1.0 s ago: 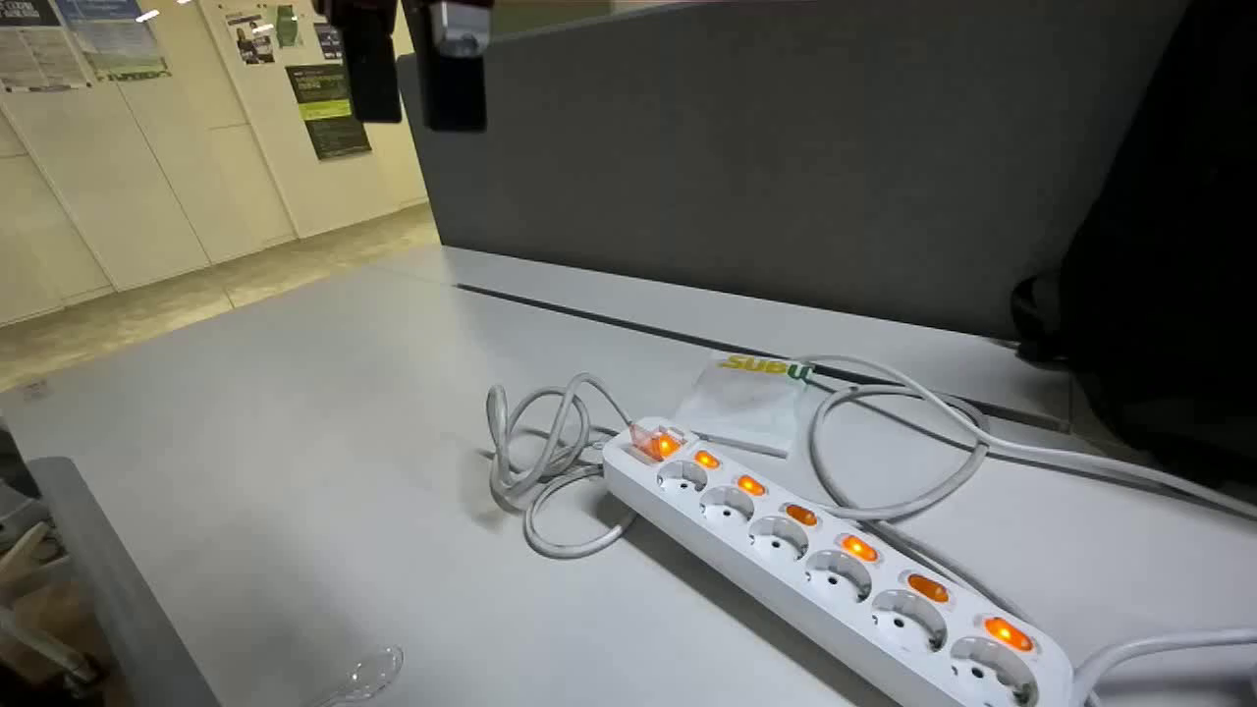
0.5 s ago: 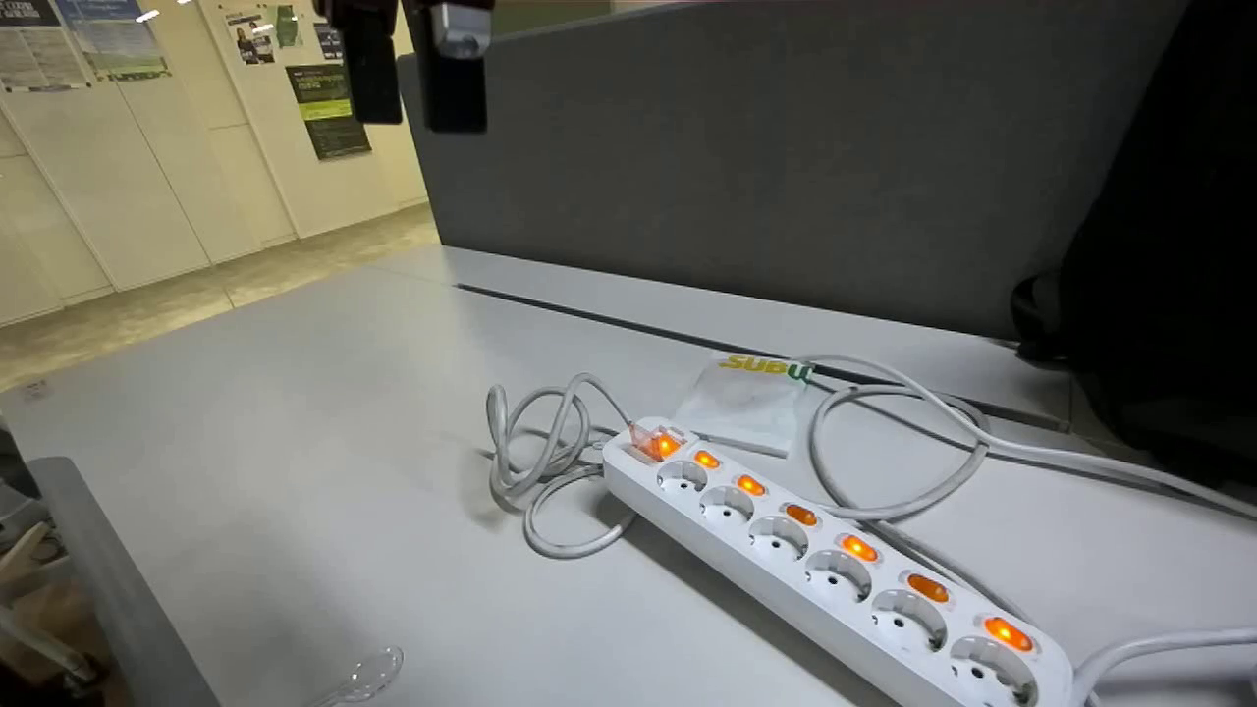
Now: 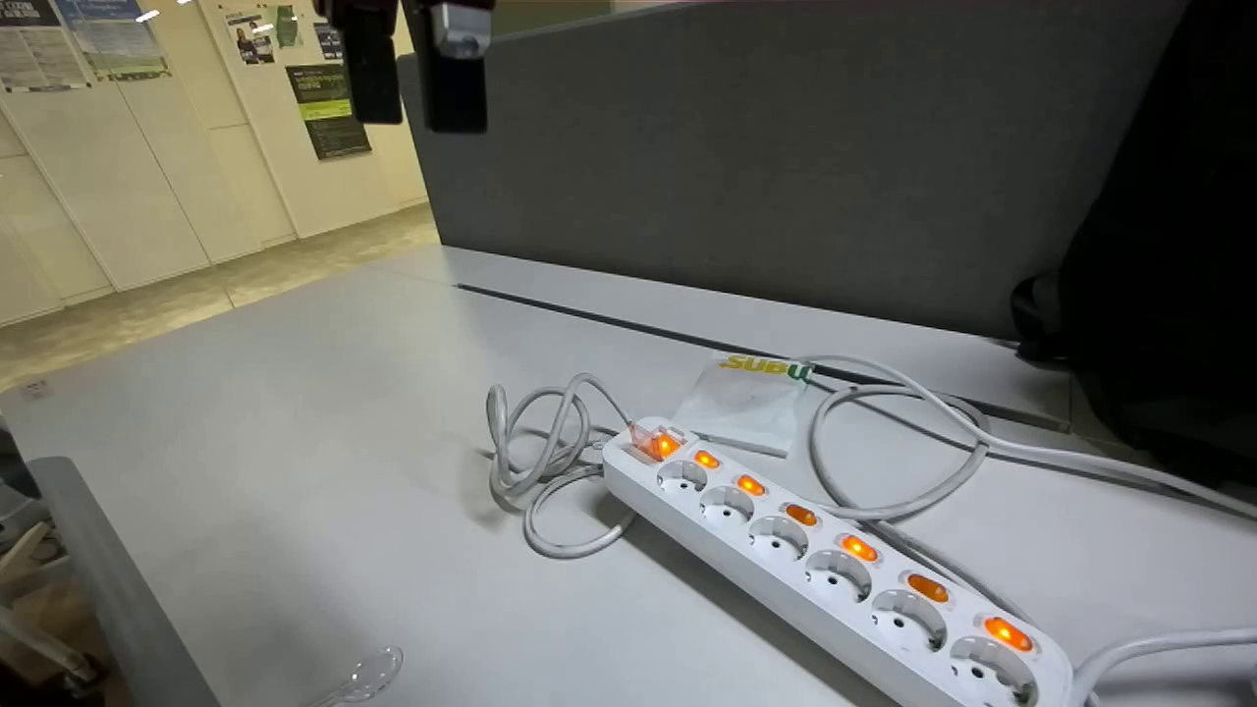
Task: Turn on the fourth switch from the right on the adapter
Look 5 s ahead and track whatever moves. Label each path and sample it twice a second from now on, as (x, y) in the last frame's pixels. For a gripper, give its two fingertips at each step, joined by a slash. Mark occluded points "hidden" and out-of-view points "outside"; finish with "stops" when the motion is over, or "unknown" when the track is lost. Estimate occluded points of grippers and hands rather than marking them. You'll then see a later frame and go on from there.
gripper: (453, 130)/(380, 121) (453, 130)/(380, 121) (497, 161)/(420, 147) (629, 206)/(569, 192) (712, 226)/(696, 223) (831, 269)/(830, 269) (851, 288)/(850, 288) (867, 351)/(866, 351) (857, 438)/(856, 437) (853, 495)/(852, 494) (820, 512)/(819, 512)

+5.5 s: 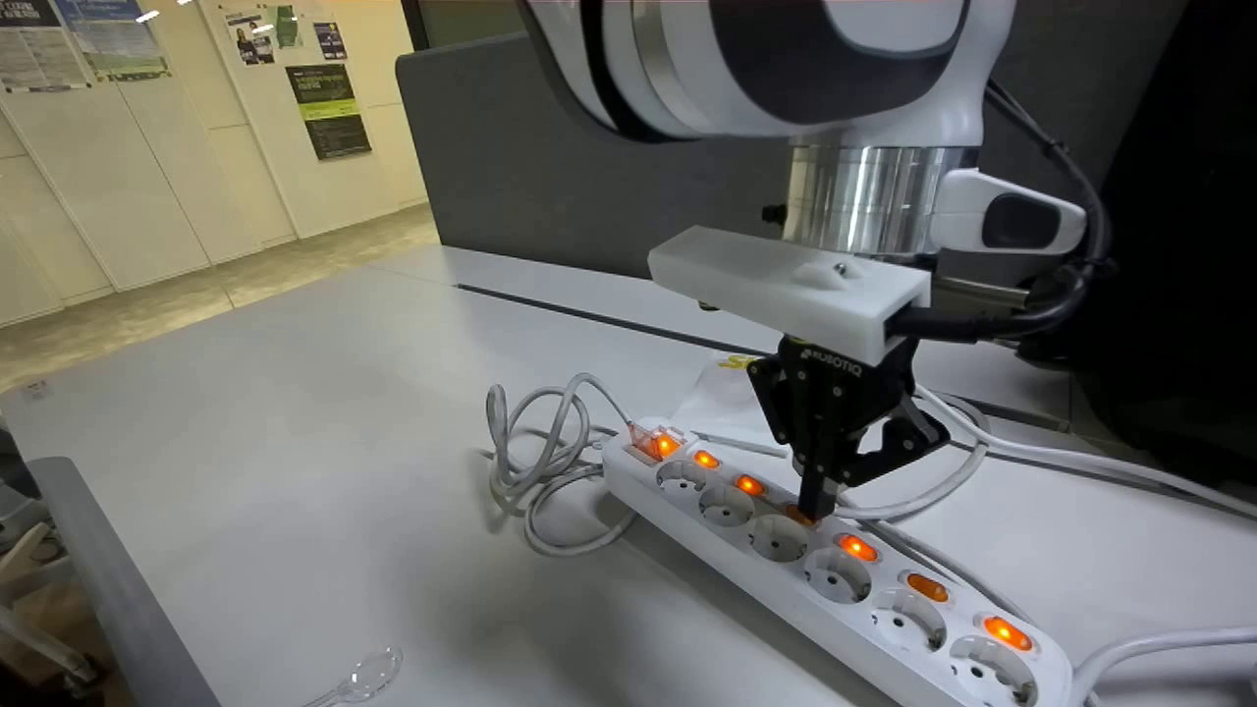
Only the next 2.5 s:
white power strip: (829, 571) (829, 571) (829, 571) (819, 583) (802, 601) (785, 619)
gripper: (817, 512)/(816, 511) (809, 505)/(808, 505) (809, 506)/(808, 505) (812, 509)/(811, 508) (823, 526)/(822, 525) (810, 575)/(808, 574)

